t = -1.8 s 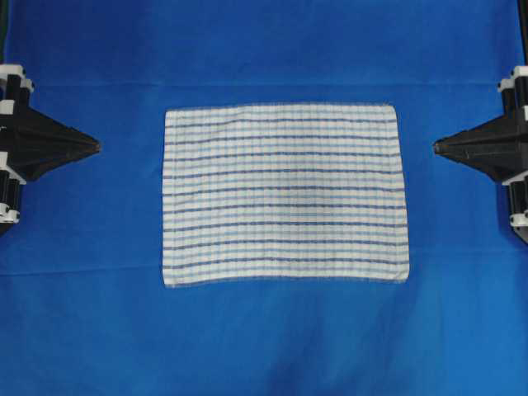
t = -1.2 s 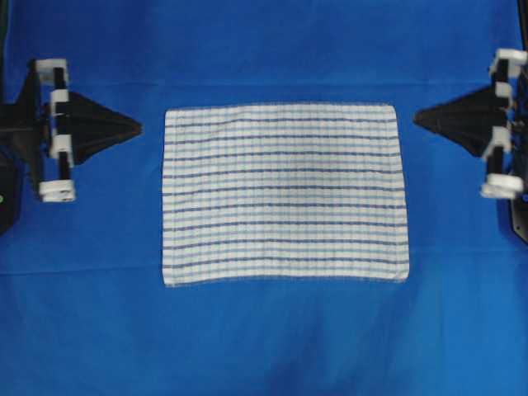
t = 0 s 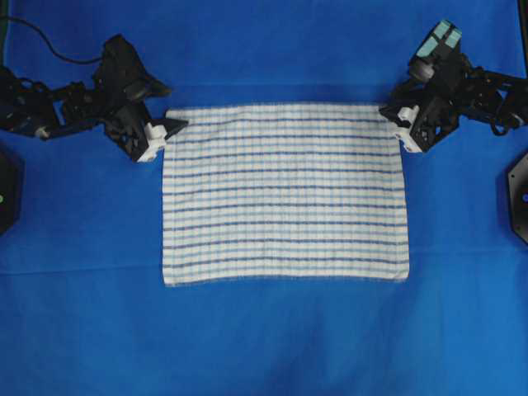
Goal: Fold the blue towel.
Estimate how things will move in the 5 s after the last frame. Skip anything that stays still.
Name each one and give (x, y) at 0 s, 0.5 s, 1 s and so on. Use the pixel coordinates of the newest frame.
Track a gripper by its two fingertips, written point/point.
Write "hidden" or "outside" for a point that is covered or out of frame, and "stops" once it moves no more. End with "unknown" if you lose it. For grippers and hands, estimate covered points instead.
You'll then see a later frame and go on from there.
blue-striped white towel: (284, 193) (284, 193) (284, 193) (284, 192) (285, 215) (285, 231) (284, 234) stops
robot's left gripper: (172, 91)/(190, 127) (180, 116)/(182, 120) (183, 115)/(185, 119) (185, 108)/(186, 113) (191, 178)/(192, 183) (186, 248)/(185, 253) (176, 259)/(175, 264) (177, 255)/(177, 260) (189, 233)/(185, 278) (186, 203)/(187, 247) (184, 181)/(190, 221)
robot's right gripper: (379, 119)/(400, 89) (384, 112)/(391, 100) (385, 107)/(393, 96) (393, 105)/(401, 93) (398, 172)/(403, 158) (408, 235)/(409, 220) (403, 258)/(404, 243) (395, 263)/(396, 248) (398, 276)/(397, 228) (395, 227)/(403, 182) (391, 210)/(402, 169)

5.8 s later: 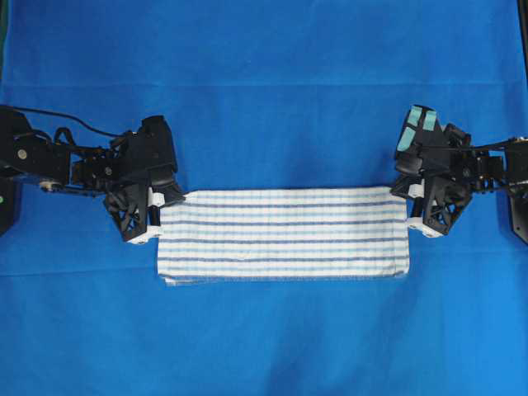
blue-striped white towel: (283, 234) (282, 227) (294, 204) (310, 188) (329, 175) (350, 163) (370, 165) (345, 172) (319, 174) (311, 175) (304, 174)
robot's left gripper: (176, 198)/(177, 201) (173, 195)/(174, 198) (180, 193)/(181, 197) (215, 219)/(215, 223) (285, 270)/(285, 275) (377, 281)/(376, 286) (406, 276)/(406, 281) (348, 267)/(347, 271) (302, 261)/(302, 266) (302, 248)/(302, 269) (249, 226)/(248, 273)
robot's right gripper: (394, 198)/(398, 185) (399, 189)/(402, 176) (425, 167)/(429, 153) (408, 153)/(413, 139) (382, 61)/(390, 48) (351, 33)/(359, 19) (371, 39)/(379, 26) (330, 51)/(337, 38) (297, 57)/(304, 44) (292, 63)/(303, 40) (302, 75)/(321, 33)

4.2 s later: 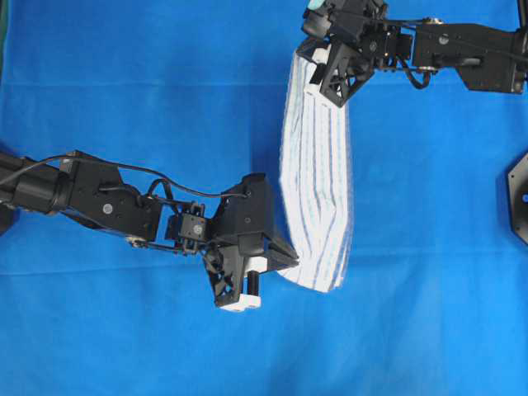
blue-striped white towel: (317, 175) (308, 174) (304, 174) (304, 174) (304, 174) (304, 174) (304, 174) (304, 174) (302, 167) (301, 160) (301, 154)
robot's left gripper: (302, 260)/(302, 264) (291, 234)/(291, 281) (232, 218)/(230, 265) (223, 153)/(227, 198) (227, 140)/(233, 184) (256, 66)/(272, 104) (258, 39)/(277, 71) (267, 44)/(284, 73) (276, 63)/(277, 67) (269, 49)/(271, 53) (269, 34)/(271, 38)
robot's right gripper: (297, 58)/(304, 45) (286, 73)/(306, 30) (318, 86)/(336, 43) (366, 162)/(374, 114) (371, 165)/(380, 118) (357, 89)/(378, 51) (331, 81)/(351, 47) (334, 84)/(353, 52) (337, 74)/(345, 61) (336, 65)/(344, 52) (337, 48)/(346, 35)

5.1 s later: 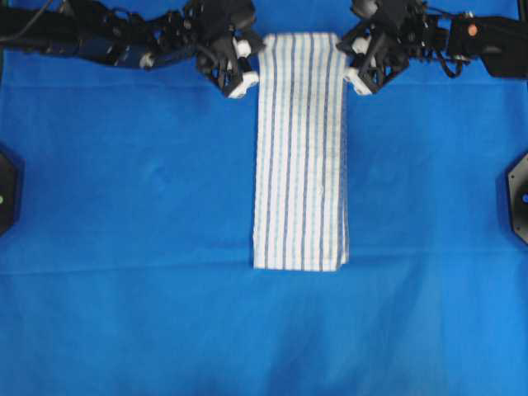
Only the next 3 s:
blue-striped white towel: (301, 153) (301, 177) (301, 201) (301, 208) stops
robot's left gripper: (268, 42)/(270, 45) (262, 137)/(263, 141) (250, 213)/(250, 218) (247, 239)/(247, 244) (248, 241)/(248, 246) (245, 221)/(241, 266) (222, 188)/(218, 235)
robot's right gripper: (339, 53)/(348, 40) (346, 138)/(351, 123) (350, 212)/(353, 195) (348, 244)/(350, 226) (347, 245)/(349, 227) (343, 258)/(349, 211) (364, 222)/(372, 167)

